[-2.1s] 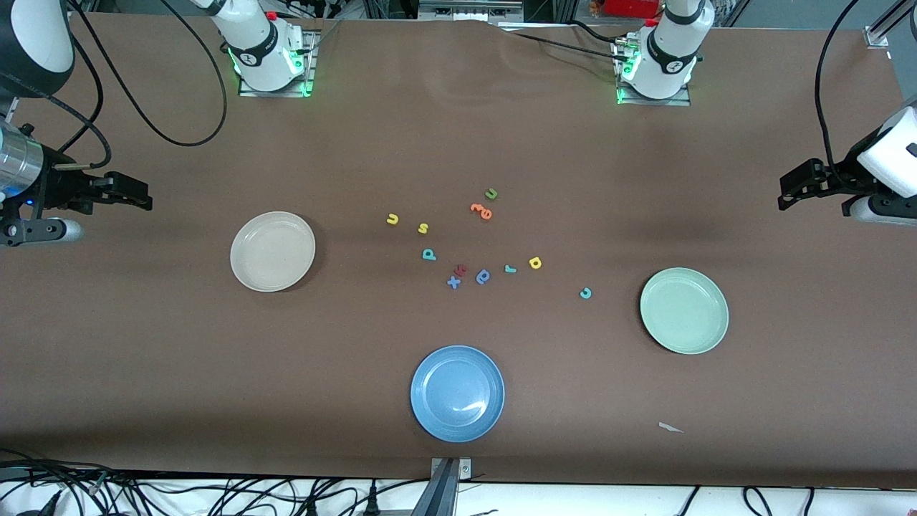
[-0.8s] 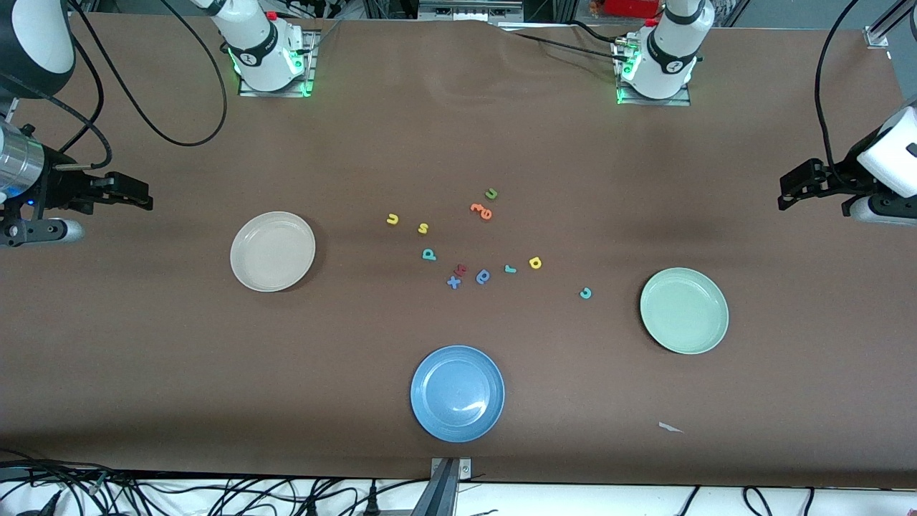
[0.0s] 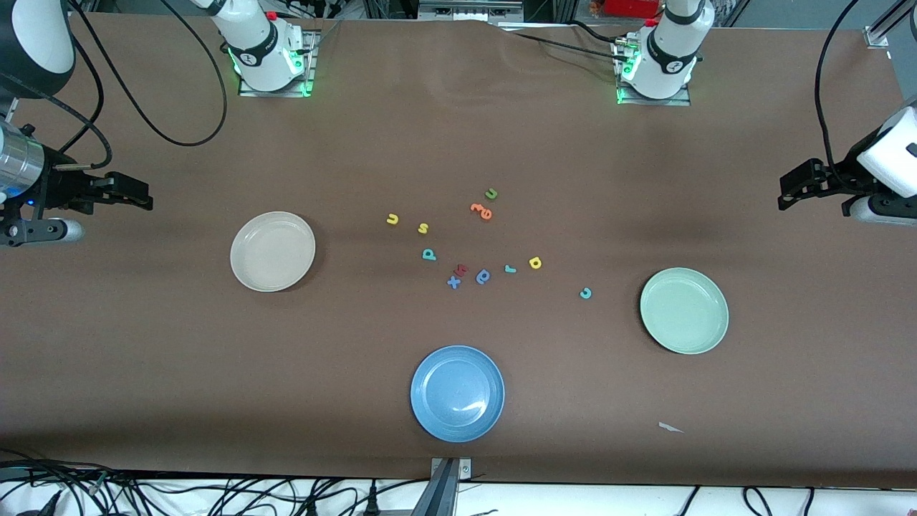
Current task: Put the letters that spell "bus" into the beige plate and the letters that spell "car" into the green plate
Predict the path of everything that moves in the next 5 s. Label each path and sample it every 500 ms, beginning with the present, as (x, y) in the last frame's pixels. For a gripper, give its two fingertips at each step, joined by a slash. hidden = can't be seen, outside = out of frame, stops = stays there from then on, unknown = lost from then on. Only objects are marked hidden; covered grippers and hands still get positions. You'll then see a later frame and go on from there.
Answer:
robot's left gripper: (782, 204)/(841, 210) (782, 204)/(841, 210) (782, 204)/(841, 210) (782, 204)/(841, 210) (782, 204)/(841, 210) (782, 204)/(841, 210) (782, 204)/(842, 209) (782, 204)/(842, 209) (783, 204)/(843, 209) (783, 204)/(843, 209) (753, 228)/(809, 230)

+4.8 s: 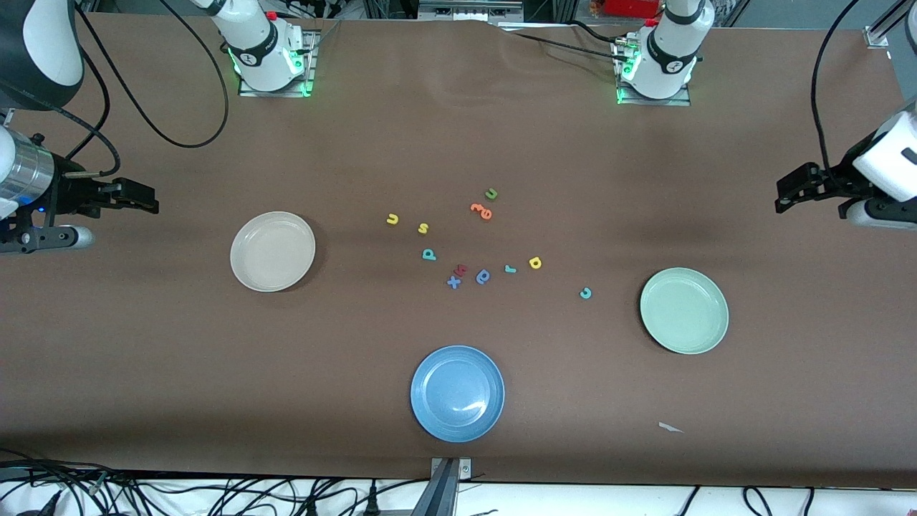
robot's left gripper: (778, 208)/(837, 213) (683, 265)/(733, 265) (609, 306)/(648, 296) (578, 314)/(609, 297) (569, 303)/(597, 284) (571, 299)/(592, 286) (575, 297)/(592, 286) (579, 295)/(589, 289) (582, 295)/(591, 289) (640, 308)/(652, 304) (674, 307)/(696, 308)
robot's right gripper: (102, 212)/(155, 208) (108, 212)/(161, 207) (172, 235)/(221, 228) (293, 245)/(334, 243) (334, 232)/(373, 236) (369, 221)/(406, 226) (366, 220)/(400, 222) (372, 216)/(406, 219) (373, 218)/(404, 220) (381, 222)/(399, 222) (383, 223)/(396, 223)

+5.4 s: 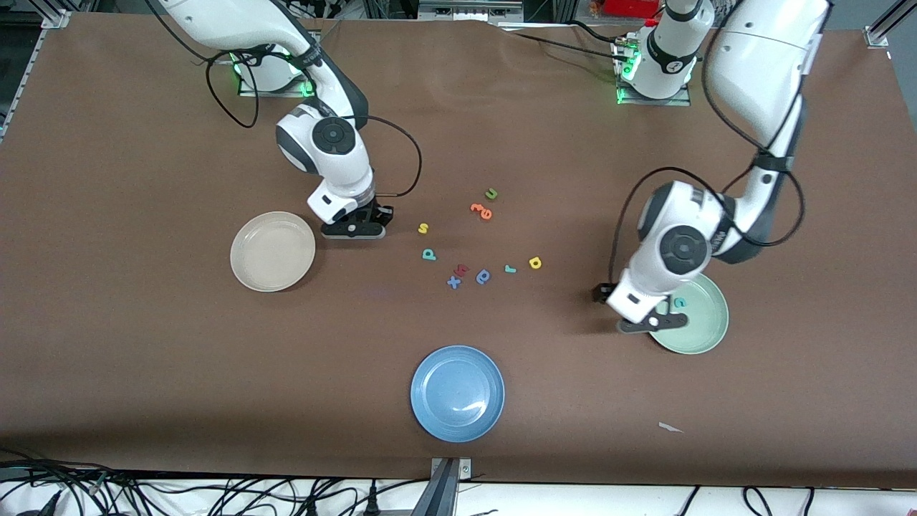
yellow letter a: (534, 262) (534, 262) hidden hidden hidden hidden hidden hidden hidden hidden (669, 310)
robot's left gripper: (604, 299)/(644, 295) (548, 282)/(584, 272) (527, 274)/(558, 263) (526, 269)/(549, 261) (525, 266)/(545, 258) (528, 266)/(540, 261) (537, 271)/(547, 267) (608, 293)/(620, 290) (675, 305)/(696, 304) (615, 307)/(654, 300) (537, 302)/(569, 283)
robot's right gripper: (363, 231)/(374, 231) (310, 243)/(322, 242) (270, 249)/(290, 246) (283, 242)/(316, 239) (365, 221)/(399, 225) (395, 219)/(430, 226) (401, 223)/(434, 230) (407, 226)/(432, 231) (415, 229)/(425, 231) (386, 243)/(397, 244) (309, 248)/(321, 248)

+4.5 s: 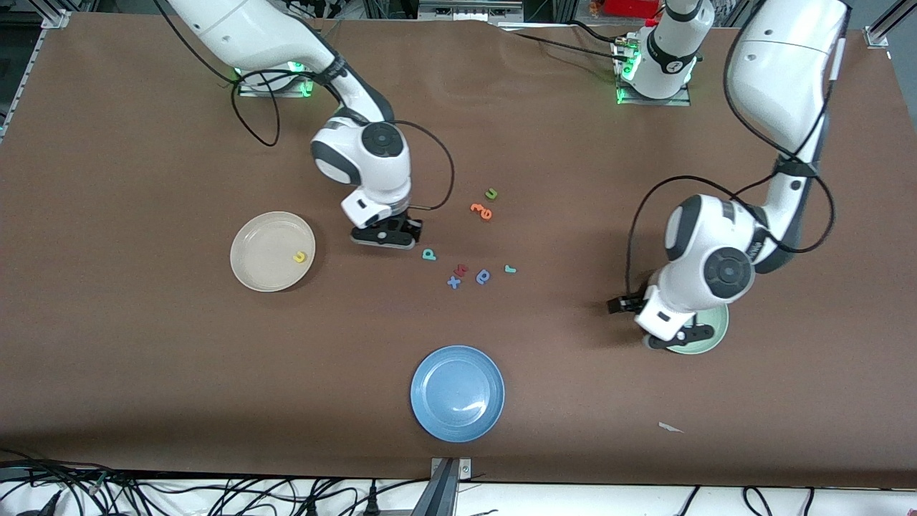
robot's left gripper: (617, 307)/(655, 300) (538, 302)/(570, 284) (510, 293)/(532, 265) (509, 291)/(524, 260) (506, 286)/(520, 258) (506, 281)/(514, 261) (506, 277)/(512, 265) (508, 274)/(510, 268) (513, 277)/(517, 272) (578, 295)/(584, 291) (644, 305)/(651, 304)
robot's right gripper: (388, 243)/(399, 244) (310, 248)/(322, 248) (291, 244)/(311, 244) (315, 237)/(340, 237) (377, 240)/(401, 244) (413, 243)/(438, 247) (419, 245)/(445, 248) (413, 250)/(439, 254) (413, 255)/(439, 258) (415, 258)/(437, 261) (421, 259)/(435, 260)

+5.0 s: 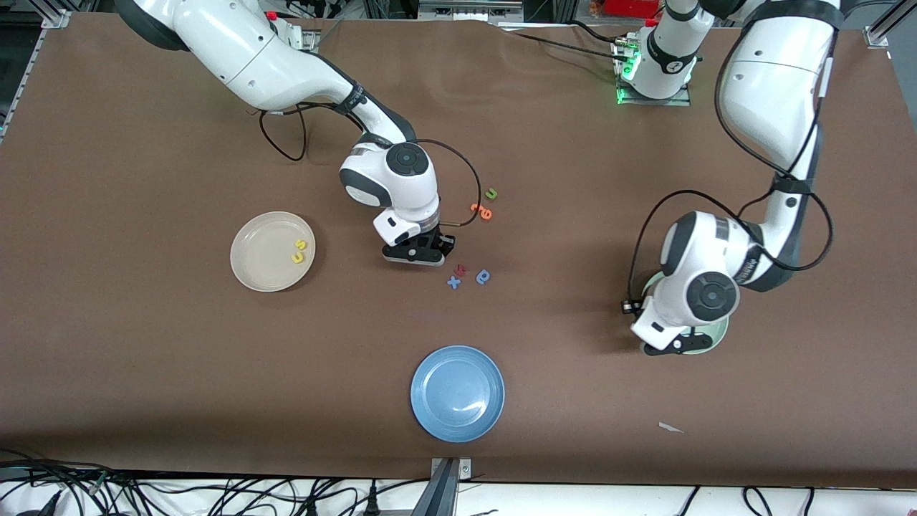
robot's left gripper: (639, 304)/(646, 303) (684, 309)/(700, 311) (689, 310)/(733, 313) (733, 294)/(782, 297) (755, 235)/(809, 239) (772, 207)/(830, 210) (779, 201)/(837, 204) stops
robot's right gripper: (421, 259)/(435, 260) (416, 262)/(429, 263) (348, 267)/(363, 266) (286, 262)/(301, 261) (264, 259)/(295, 256) (259, 247)/(301, 247) (237, 232)/(284, 230) (173, 221)/(223, 217) (118, 206)/(170, 200) (102, 190)/(157, 185) (79, 188)/(134, 186)

